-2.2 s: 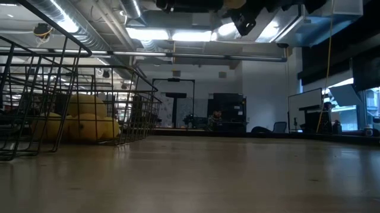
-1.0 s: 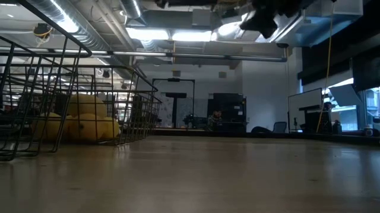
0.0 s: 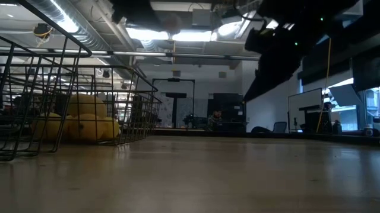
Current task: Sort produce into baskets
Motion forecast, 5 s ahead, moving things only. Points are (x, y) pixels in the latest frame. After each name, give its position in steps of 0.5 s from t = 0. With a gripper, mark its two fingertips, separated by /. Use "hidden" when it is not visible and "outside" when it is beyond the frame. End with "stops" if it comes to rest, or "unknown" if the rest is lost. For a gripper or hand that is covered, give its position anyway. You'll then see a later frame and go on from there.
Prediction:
small pale pinkish produce: (172, 24) (154, 40) (137, 56) (128, 77) (123, 100) (120, 114) (124, 121) (128, 127) (127, 129) stops
robot's left gripper: (163, 30)/(164, 29) (142, 43)/(143, 43) (124, 56)/(125, 56) (122, 76)/(123, 76) (118, 97)/(119, 97) (113, 110)/(114, 110) (115, 110)/(116, 110) (112, 109)/(117, 111) (120, 81)/(125, 81) (145, 51)/(150, 48) (155, 54)/(158, 47)
robot's right gripper: (246, 99)/(246, 101) (245, 115)/(246, 115) (240, 116)/(242, 116) (239, 115)/(241, 116) (238, 115)/(241, 115) (236, 113)/(239, 114) (236, 113)/(239, 114) (236, 113)/(239, 114) (236, 113)/(239, 114) (234, 111)/(236, 112) (264, 114)/(257, 118)

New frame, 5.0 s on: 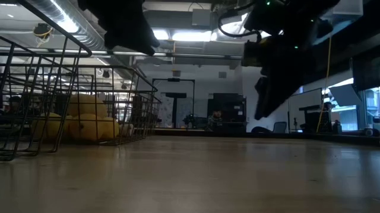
tan potato: hidden hidden hidden hidden hidden (338, 109) (302, 66) (262, 31) (238, 19) (233, 11) (229, 7)
robot's left gripper: (155, 54)/(158, 47) (158, 51)/(162, 43) (158, 51)/(162, 44) (158, 51)/(161, 44) (158, 51)/(161, 45) (159, 50)/(162, 44) (163, 46)/(166, 41) (183, 20)/(186, 11) (215, 19)/(218, 4) (220, 18)/(223, 2) (221, 12)/(222, 8)
robot's right gripper: (264, 114)/(257, 118) (315, 112)/(301, 114) outside outside outside outside (303, 62)/(294, 63) (262, 48)/(256, 42) (236, 32)/(234, 23) (231, 21)/(229, 12) (229, 22)/(226, 13)

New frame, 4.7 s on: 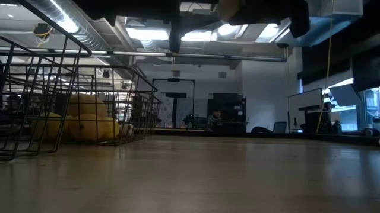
tan potato: (230, 8) (228, 7) (214, 9) (170, 25) (147, 52) (123, 80) (109, 97) hidden hidden hidden hidden
robot's left gripper: (220, 18)/(223, 2) (222, 10)/(222, 9) outside (169, 11)/(170, 10) (135, 51)/(136, 51) (121, 77)/(122, 77) (114, 96)/(115, 96) (109, 107)/(112, 107) (114, 95)/(121, 96) (132, 59)/(138, 55) (139, 66)/(142, 59)
robot's right gripper: (230, 22)/(228, 12) (229, 22)/(226, 13) (242, 19)/(244, 6) (267, 78)/(266, 73) (281, 129)/(282, 125) (277, 130)/(279, 127) (276, 130)/(279, 127) (276, 130)/(278, 127) (276, 130)/(278, 127) (284, 120)/(285, 116) (342, 109)/(332, 112)

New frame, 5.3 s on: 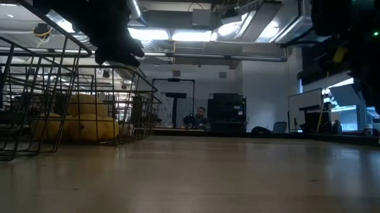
white garlic bulb: (379, 141) (379, 141) (379, 141) (378, 140) (377, 140) (369, 137) (350, 133) (323, 124) (263, 94) (219, 63) (205, 44)
robot's left gripper: (140, 65)/(143, 57) (142, 63)/(145, 55) (142, 63)/(145, 55) (142, 63)/(145, 55) (142, 63)/(145, 55) (142, 63)/(145, 55) (142, 63)/(145, 55) (144, 60)/(147, 52) (158, 51)/(162, 40) (176, 60)/(181, 48) (187, 59)/(192, 45)
robot's right gripper: outside/(373, 104) outside outside outside outside/(363, 135) outside/(377, 125) outside (326, 125)/(321, 119) (261, 98)/(263, 94) (216, 68)/(219, 68) (206, 50)/(209, 50)

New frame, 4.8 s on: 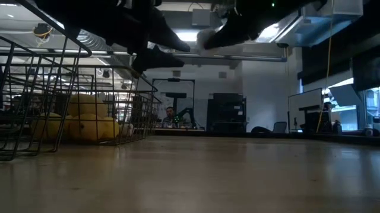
white garlic bulb: (207, 43) (199, 47) (192, 43) (190, 39) (189, 40) (178, 26) (167, 13) (156, 24) (145, 52) (129, 82) (120, 100)
robot's left gripper: (184, 64)/(189, 51) (187, 57)/(192, 43) (187, 59)/(192, 44) (188, 56)/(191, 48) (188, 53)/(189, 51) (182, 36)/(182, 34) (166, 16)/(166, 15) (149, 28)/(150, 28) (139, 49)/(139, 49) (125, 85)/(126, 85) (109, 102)/(110, 102)
robot's right gripper: (208, 48)/(210, 49) (196, 53)/(199, 53) (189, 40)/(192, 41) (189, 43)/(192, 44) (189, 43)/(193, 46) (228, 61)/(228, 66) (230, 91)/(230, 91) (231, 102)/(230, 99) (232, 101)/(230, 100) (233, 102)/(231, 100) (234, 106)/(232, 105)

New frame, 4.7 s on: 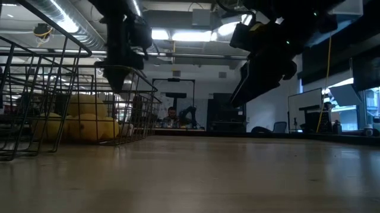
white garlic bulb: (122, 95) (118, 104) (115, 109) (116, 113) (128, 122) (135, 127) stops
robot's left gripper: (117, 93)/(118, 93) (108, 106)/(110, 106) (108, 107)/(110, 107) (109, 107)/(111, 107) (108, 108)/(112, 109) (123, 70)/(127, 69) (118, 40)/(121, 35) (138, 45)/(139, 38) (144, 42)/(145, 35) stops
robot's right gripper: (233, 105)/(232, 103) (233, 106)/(232, 105) (233, 106)/(231, 104) (233, 106)/(231, 104) (233, 105)/(231, 104) (233, 106)/(231, 104) (243, 101)/(239, 100) (321, 97)/(310, 97) outside outside outside

